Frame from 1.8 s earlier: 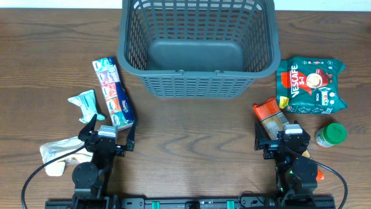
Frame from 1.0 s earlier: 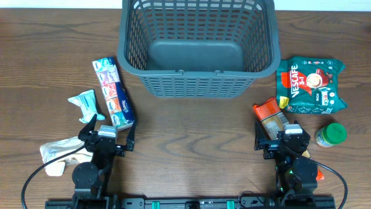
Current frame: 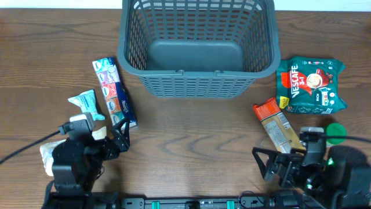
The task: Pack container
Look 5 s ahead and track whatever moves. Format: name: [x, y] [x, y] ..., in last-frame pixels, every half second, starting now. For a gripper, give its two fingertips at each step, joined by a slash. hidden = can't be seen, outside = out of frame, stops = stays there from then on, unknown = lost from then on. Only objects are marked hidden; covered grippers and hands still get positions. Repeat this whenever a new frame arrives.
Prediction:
orange spaghetti packet: [288, 140] [288, 140] [288, 140] [288, 140] [288, 140] [288, 142] [283, 144] [282, 142] [283, 126] [301, 73] [319, 20]
robot's left gripper: [92, 128]/[122, 121] [93, 132]/[123, 125] [89, 133]/[119, 124] [86, 126]/[117, 118] [77, 128]/[109, 117] [75, 128]/[106, 117] stops
robot's right gripper: [259, 152]/[289, 155] [274, 137]/[310, 137] [286, 128]/[325, 123] [278, 138]/[309, 129] [273, 131]/[300, 123] [267, 132]/[291, 124] [268, 134]/[280, 130] [275, 128]/[276, 128] [280, 111]/[280, 111] [317, 49]/[318, 49] outside

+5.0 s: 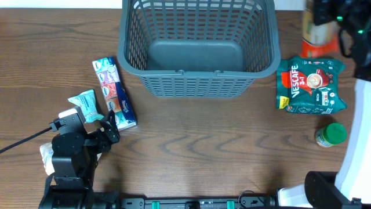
orange spaghetti packet: [319, 20] [274, 34] [229, 48] [207, 62] [205, 67] stops
green Nescafe bag: [311, 85] [311, 85] [311, 85] [311, 85] [311, 85] [310, 85] [310, 84] [309, 84] [300, 74] [293, 68] [297, 66]
robot's right gripper: outside outside [200, 40]/[200, 39] [197, 66]/[199, 60] [199, 34]/[221, 14] [336, 52]/[368, 71] [333, 81]/[363, 92] [322, 85]/[348, 90] [299, 75]/[320, 79] [293, 71]/[310, 75] [298, 71]/[299, 71]

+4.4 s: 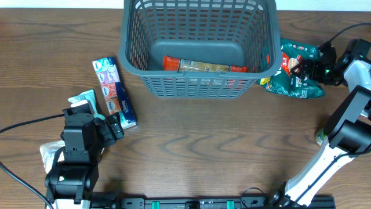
orange spaghetti packet: [205, 67] [205, 67] [205, 67] [205, 67] [205, 67] [205, 68] [206, 78] stops
green Nescafe bag: [293, 69] [293, 67] [313, 62] [336, 52] [302, 16] [216, 41] [200, 62] [201, 67] stops
grey plastic basket: [201, 43] [201, 43] [201, 43] [201, 43] [201, 43] [201, 44] [201, 53] stops
robot's left gripper: [81, 128]/[112, 117] [81, 128]/[112, 117] [81, 126]/[112, 115] [81, 126]/[112, 115] [81, 126]/[112, 115] [81, 128]/[112, 117] [81, 128]/[112, 118] [81, 128]/[112, 118] [81, 128]/[112, 118] [78, 130]/[108, 118] [66, 134]/[95, 118]
robot's right gripper: [294, 71]/[314, 76] [298, 71]/[299, 71] [307, 75]/[307, 75] [361, 52]/[362, 52] [324, 5]/[325, 5] [214, 42]/[214, 41] [205, 69]/[207, 66] [202, 37]/[224, 16] [299, 39]/[334, 51] [334, 95]/[363, 122] [332, 132]/[353, 162]

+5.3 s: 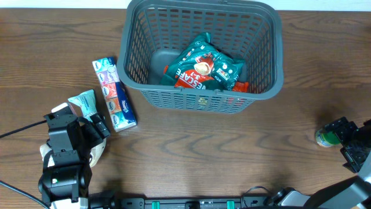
green-lidded jar: [331, 135] [331, 135] [330, 134] [329, 134] [327, 133] [325, 131] [331, 121] [349, 92] [326, 26] [248, 31] hidden
robot's right gripper: [325, 135]/[344, 163] [330, 127]/[347, 153] [327, 126]/[344, 151] [316, 123]/[333, 146] [314, 122]/[331, 143] [317, 126]/[328, 139] [317, 126]/[328, 139] [337, 92]/[352, 105] [310, 23]/[335, 22] [210, 55]/[222, 40] [187, 70]/[195, 57]

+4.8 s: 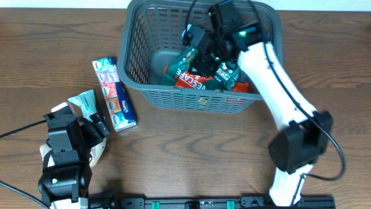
Kleenex tissue multipack: [114, 94] [114, 94] [114, 94] [114, 94] [114, 94] [114, 94] [114, 94] [114, 94] [115, 94] [95, 85] [90, 56]
robot's left gripper: [66, 133]/[95, 117] [66, 134]/[95, 118] [68, 136]/[98, 120] [55, 113]/[88, 94] [83, 94]/[111, 81] [93, 94]/[119, 83] [98, 95]/[123, 86] [101, 96]/[126, 89] [112, 93]/[114, 92] [92, 76]/[95, 75] [75, 45]/[79, 44]
robot's right gripper: [191, 69]/[200, 56] [181, 72]/[196, 49] [304, 16]/[342, 22] [317, 58]/[347, 72] [308, 62]/[337, 75] [308, 62]/[337, 74] stops

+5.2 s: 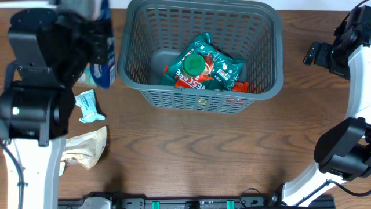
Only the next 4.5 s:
Kleenex tissue multipack: [96, 41] [157, 22] [191, 45] [186, 59] [185, 66] stops
robot's left gripper: [94, 18]/[99, 19] [160, 6]/[162, 10] [192, 43]/[193, 46] [189, 54]/[190, 65] [178, 34]/[188, 62] [98, 12]/[135, 36] [19, 87]/[58, 74] [65, 110]/[93, 99] [75, 111]/[100, 100] [76, 109]/[99, 99]

